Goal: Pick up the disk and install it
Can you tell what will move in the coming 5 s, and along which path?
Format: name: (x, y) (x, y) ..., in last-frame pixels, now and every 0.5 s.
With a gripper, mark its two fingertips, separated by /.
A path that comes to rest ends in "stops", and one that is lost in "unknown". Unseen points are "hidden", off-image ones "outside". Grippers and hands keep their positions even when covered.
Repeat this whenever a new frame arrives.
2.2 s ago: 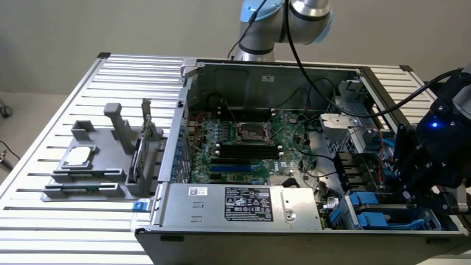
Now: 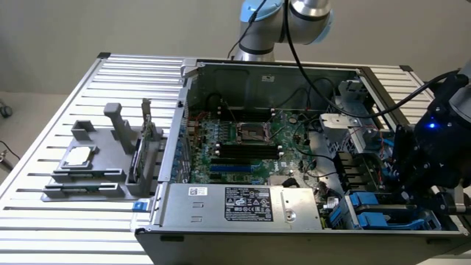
gripper: (395, 201)/(393, 197) (394, 201)/(393, 197) (395, 202)/(393, 197) (395, 202)/(393, 198) (395, 202)/(393, 198) (395, 203)/(393, 198) (399, 203)/(395, 193) (405, 197)/(400, 188) (410, 192)/(406, 183) (409, 190)/(404, 180) (403, 189)/(398, 179)

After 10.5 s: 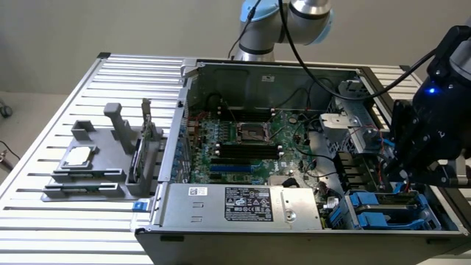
gripper: (393, 184)/(390, 177) (392, 183)/(390, 179) (390, 187)/(388, 183) (388, 192)/(387, 188) (389, 195)/(387, 191) (389, 198)/(387, 193) stops

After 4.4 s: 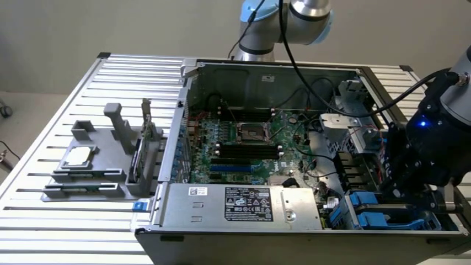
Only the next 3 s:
gripper: (387, 198)/(385, 194) (386, 199)/(384, 195) (386, 200)/(384, 193) (392, 203)/(385, 185) (389, 203)/(381, 182) (382, 202)/(374, 181) (374, 200)/(367, 182)

